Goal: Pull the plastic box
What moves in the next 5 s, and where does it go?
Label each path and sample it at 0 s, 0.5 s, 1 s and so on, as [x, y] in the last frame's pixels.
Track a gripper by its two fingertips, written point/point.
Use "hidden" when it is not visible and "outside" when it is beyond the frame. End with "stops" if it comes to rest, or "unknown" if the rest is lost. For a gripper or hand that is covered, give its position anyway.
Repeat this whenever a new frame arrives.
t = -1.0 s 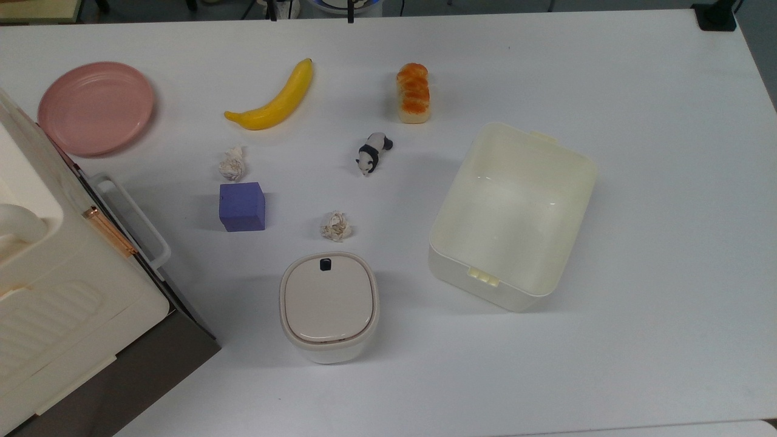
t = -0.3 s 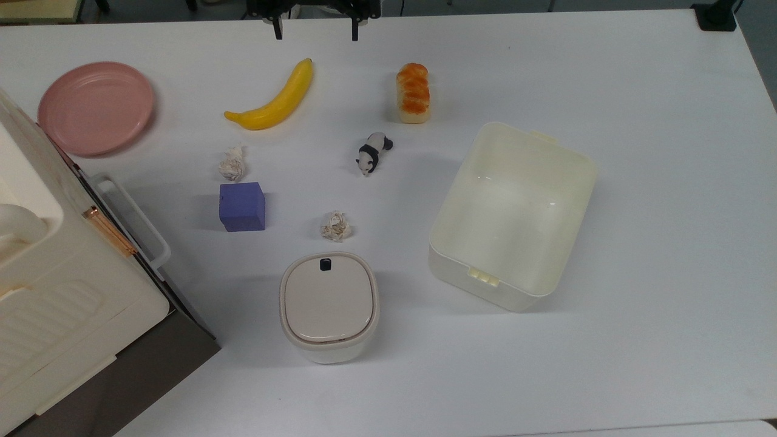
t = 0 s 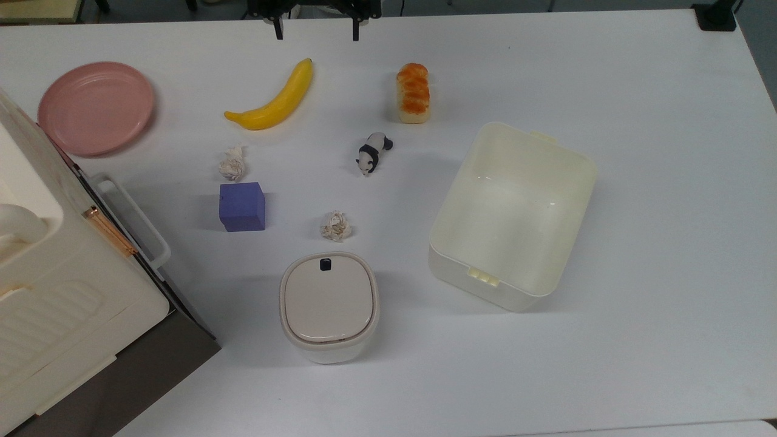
translucent plastic box: [512, 217] [512, 217] [512, 217] [512, 217] [512, 217] [512, 217] [512, 217] [512, 217] [500, 211] [477, 205] [461, 202]
gripper: [284, 34]/[352, 36] [285, 39]/[353, 41] [286, 46]/[353, 47] [328, 74]/[392, 58] [394, 134]/[443, 100] [451, 174]/[490, 137] [472, 203]/[503, 165] [465, 207]/[493, 168] [451, 205]/[474, 163] [419, 195]/[442, 151] [408, 181]/[433, 137]

